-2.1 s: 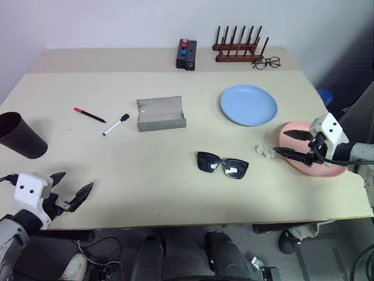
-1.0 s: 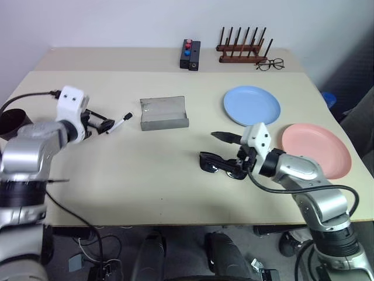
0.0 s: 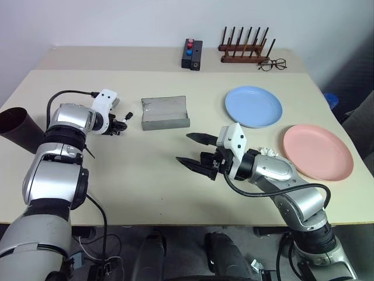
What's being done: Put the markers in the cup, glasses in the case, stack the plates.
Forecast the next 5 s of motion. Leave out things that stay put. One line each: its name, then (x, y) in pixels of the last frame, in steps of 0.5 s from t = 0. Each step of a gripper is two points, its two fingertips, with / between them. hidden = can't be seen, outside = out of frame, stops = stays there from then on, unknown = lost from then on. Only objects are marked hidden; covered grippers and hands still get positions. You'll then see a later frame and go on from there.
white marker with black cap: (118, 124) (66, 118) (12, 114) (16, 121) hidden hidden hidden (24, 132) (24, 132) hidden hidden
left gripper: (119, 122)/(127, 126) (63, 117)/(70, 118) (8, 113)/(17, 111) (7, 120)/(23, 119) (11, 119)/(33, 120) (40, 116)/(61, 116) (69, 113)/(88, 112) (86, 117)/(101, 113) (88, 116)/(92, 115) (48, 114)/(53, 113) (7, 112)/(13, 111)
right gripper: (186, 135)/(175, 157) (174, 128)/(162, 150) (161, 121)/(150, 144) (159, 123)/(147, 146) (160, 122)/(149, 145) (161, 122)/(149, 144) (162, 122)/(150, 144) (163, 122)/(152, 144) (165, 123)/(154, 143) stops

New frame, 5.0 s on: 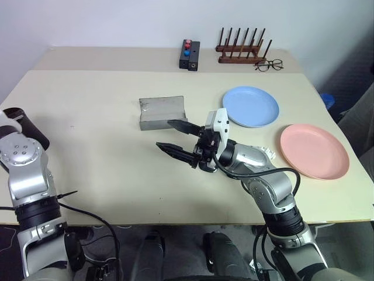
grey glasses case: (164, 114) (164, 114) (164, 114) (164, 114) (164, 114) (164, 114) (164, 114) (165, 116) (160, 128) (168, 138) (175, 147)
left gripper: (7, 112)/(13, 111) (12, 117)/(17, 115) (13, 114)/(19, 113) (11, 115)/(21, 113) (10, 115)/(23, 112) (33, 115)/(52, 113) (138, 115)/(159, 120) (154, 121)/(166, 136) (149, 136)/(155, 143) (158, 145)/(162, 156) (167, 155)/(168, 170)
right gripper: (167, 122)/(155, 143) (165, 121)/(154, 143) (166, 120)/(155, 142) (166, 120)/(155, 142) (166, 120)/(154, 142) (169, 119)/(158, 141) (188, 122)/(179, 144) (206, 145)/(199, 170) (209, 147)/(202, 171) (217, 149)/(211, 171) (225, 151)/(220, 170)

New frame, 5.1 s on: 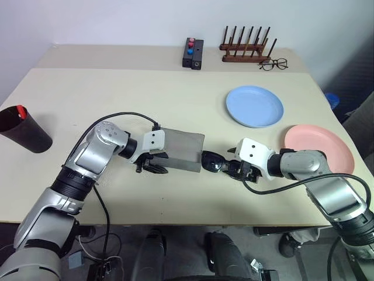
grey glasses case: (176, 149) (176, 149) (176, 149) (175, 150) (173, 150) (176, 152) (179, 152) (181, 153) stops
black sunglasses: (226, 165) (229, 163) (231, 160) (210, 149) (181, 138) (185, 147) (183, 152) (182, 156) stops
left gripper: (169, 157)/(169, 172) (168, 145)/(170, 159) (151, 145)/(155, 159) (133, 145)/(140, 157) (119, 147)/(129, 157) (122, 150)/(132, 161) (128, 143)/(135, 151) (152, 122)/(155, 125) (181, 123)/(182, 126) (179, 131)/(180, 134) (177, 129)/(179, 132)
right gripper: (227, 151)/(222, 170) (230, 154)/(226, 164) (231, 156)/(230, 162) (211, 145)/(209, 151) (183, 133)/(181, 139) (187, 142)/(185, 148) (187, 138)/(183, 147) (196, 136)/(192, 151) (217, 145)/(213, 161) (224, 142)/(219, 158) (221, 144)/(217, 159)

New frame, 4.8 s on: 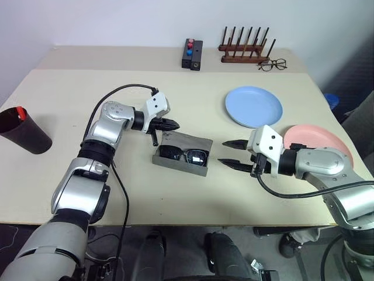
blue plate: (252, 107) (252, 107) (252, 107) (252, 107) (253, 97) (281, 109) (320, 147) stops
crumpled white paper: hidden hidden hidden (267, 153) (267, 153) (267, 153) (267, 153) (267, 153) (269, 150) (282, 140) (303, 154)
left gripper: (178, 124)/(180, 127) (175, 136)/(177, 139) (171, 145)/(173, 148) (161, 149)/(163, 152) (159, 148)/(161, 151) (172, 152)/(174, 154) (194, 157)/(196, 160) (182, 153)/(184, 155) (170, 147)/(172, 149) (170, 147)/(172, 149) (157, 147)/(160, 150)
right gripper: (221, 143)/(217, 159) (221, 144)/(217, 160) (224, 132)/(219, 147) (240, 123)/(236, 133) (247, 118)/(245, 125) (277, 132)/(274, 139) (316, 166)/(314, 173) (285, 135)/(277, 155) (272, 144)/(267, 152) (285, 137)/(281, 142) (298, 142)/(293, 150)

